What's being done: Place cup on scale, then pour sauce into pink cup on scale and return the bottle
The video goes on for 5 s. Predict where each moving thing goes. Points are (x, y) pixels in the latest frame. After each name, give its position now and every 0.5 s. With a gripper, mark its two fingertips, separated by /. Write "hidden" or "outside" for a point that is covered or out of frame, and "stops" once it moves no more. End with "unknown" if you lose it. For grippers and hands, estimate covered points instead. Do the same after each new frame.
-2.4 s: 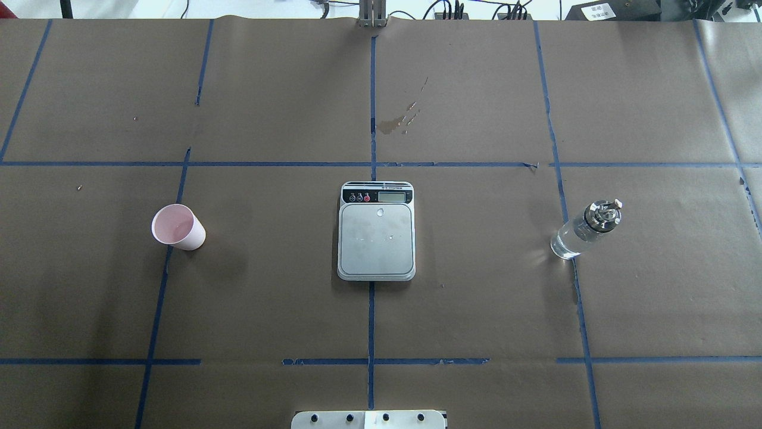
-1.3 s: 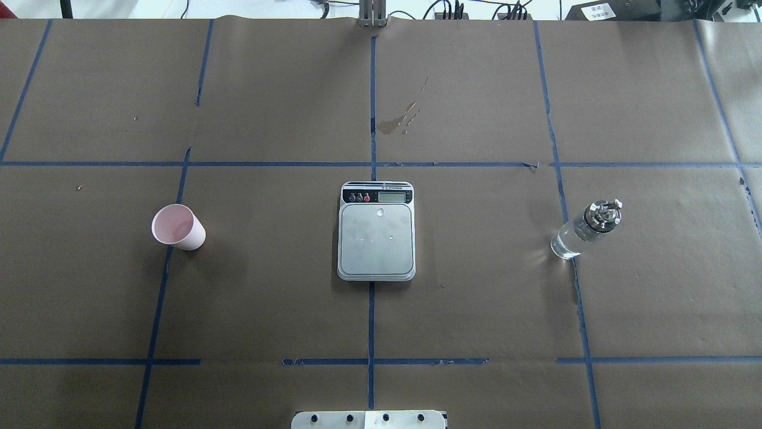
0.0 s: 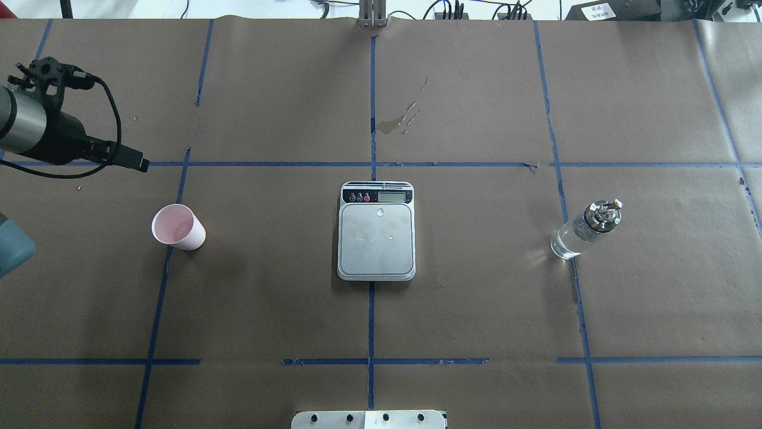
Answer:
pink cup: (179, 226) (179, 226) (179, 226) (179, 226) (181, 225) (208, 207) (275, 182) (376, 199) (383, 209) (380, 219) (377, 225)
robot's left gripper: (104, 158)/(145, 166) (125, 202)/(169, 201) (135, 218)/(179, 215) (136, 224)/(179, 221) (154, 226)/(174, 225) (173, 215)/(174, 215) (254, 184)/(256, 184) (354, 207)/(356, 207) (362, 216)/(363, 216) (359, 229)/(361, 228) (355, 232)/(362, 229)

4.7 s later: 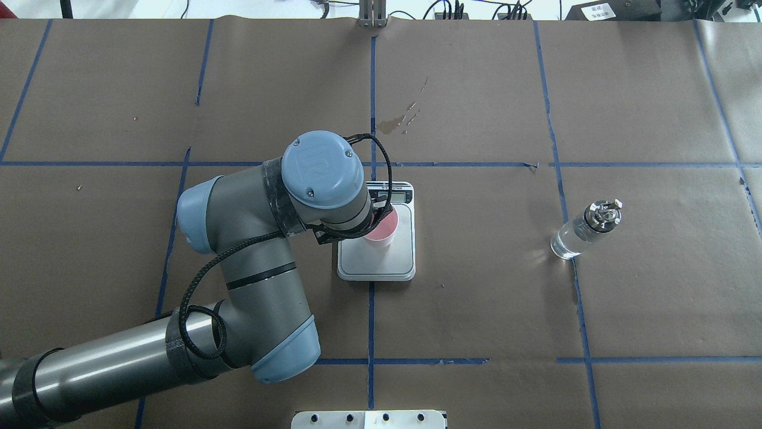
robot's left gripper: (358, 230)/(360, 230) (344, 236)/(370, 225) (314, 220)/(367, 203) (263, 161)/(319, 149) (147, 81)/(205, 81) (60, 52)/(117, 63) (21, 44)/(78, 60) (5, 40)/(61, 58) stops
robot's right gripper: outside outside outside outside outside (682, 191)/(738, 211) (639, 227)/(693, 242) (607, 261)/(660, 271) (581, 268)/(629, 274) (572, 259)/(619, 265) (565, 258)/(611, 263)

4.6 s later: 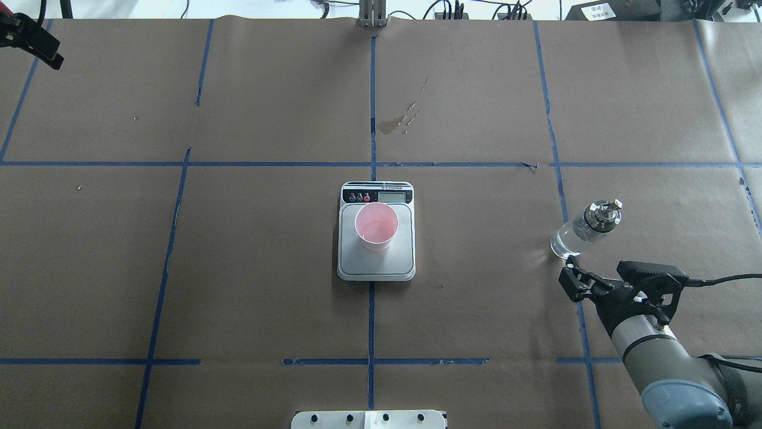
clear glass bottle with metal spout: (585, 231) (585, 231) (585, 231) (585, 231) (585, 231) (585, 231) (580, 218) (574, 198) (564, 178) (536, 159) (517, 154)
robot's left gripper: (1, 45)/(57, 63) (3, 45)/(59, 62) (5, 44)/(60, 61) (5, 44)/(61, 61) (3, 43)/(59, 60) (6, 43)/(61, 59) (7, 42)/(63, 58) (12, 44)/(68, 58) (11, 46)/(66, 60) (2, 45)/(56, 61) outside/(7, 83)
robot's right gripper: (569, 259)/(616, 264) (565, 258)/(611, 263) (568, 255)/(614, 260) (568, 252)/(614, 257) (551, 247)/(597, 252) (554, 232)/(600, 237) (557, 217)/(601, 222) (554, 204)/(586, 207) (539, 176)/(573, 175) (514, 163)/(549, 151) (509, 157)/(538, 134)

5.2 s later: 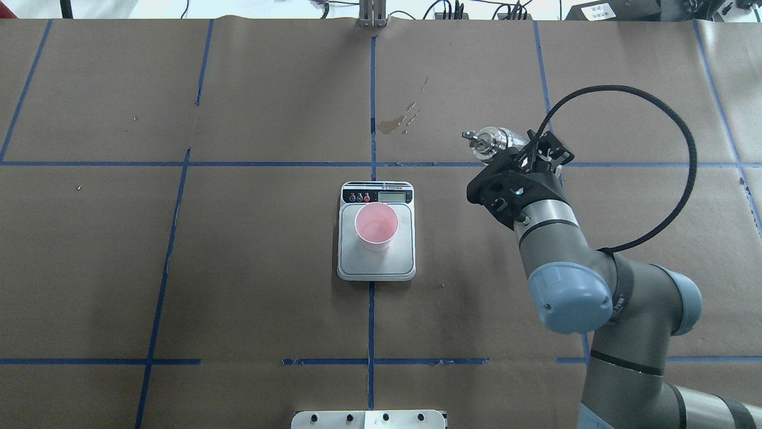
clear glass bottle with metal spout: (512, 154) (478, 183) (470, 191) (473, 182) (474, 172) (475, 167) (475, 167) (473, 180) (474, 194) (478, 195) (496, 195)
robot's right gripper: (502, 162)/(529, 137) (471, 190)/(488, 162) (471, 195)/(480, 168) (476, 182)/(477, 156) (481, 168)/(476, 142) (485, 160)/(477, 135) (483, 163)/(477, 137) (475, 179)/(478, 153) (473, 193)/(484, 168) (477, 198)/(501, 176) (481, 188)/(516, 173)

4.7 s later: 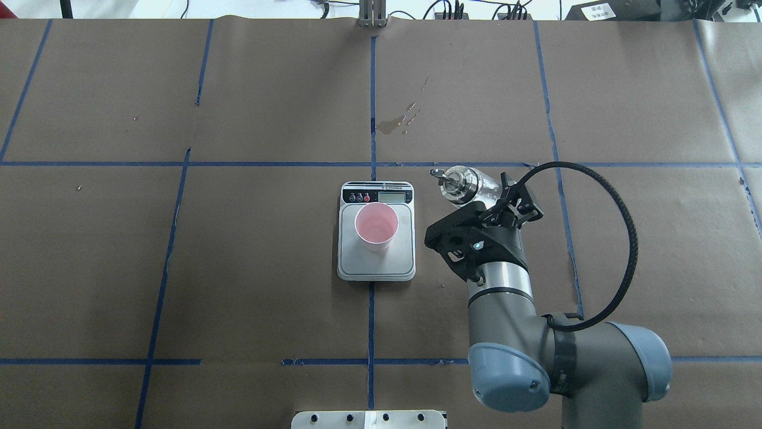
clear glass bottle with metal spout: (480, 194) (512, 196) (544, 198) (569, 202) (585, 210) (588, 212) stops
robot's right gripper: (473, 196)/(504, 177) (494, 181)/(530, 169) (519, 189)/(555, 181) (546, 199)/(578, 193) (560, 206)/(590, 199) (561, 209)/(590, 202) (560, 210)/(589, 202) (561, 211)/(591, 203) (556, 213)/(595, 202) stops

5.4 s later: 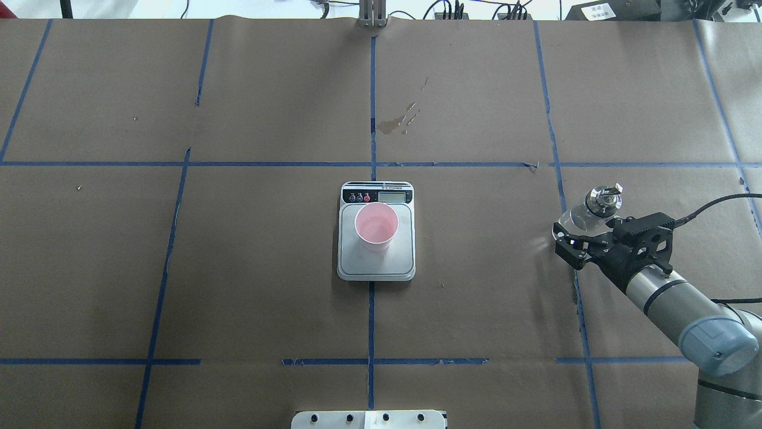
robot's right gripper: (557, 227)/(598, 215) (570, 240)/(610, 226) (583, 258)/(625, 244) (609, 277)/(657, 265) (655, 264)/(706, 257) (726, 234)/outside outside outside outside outside outside

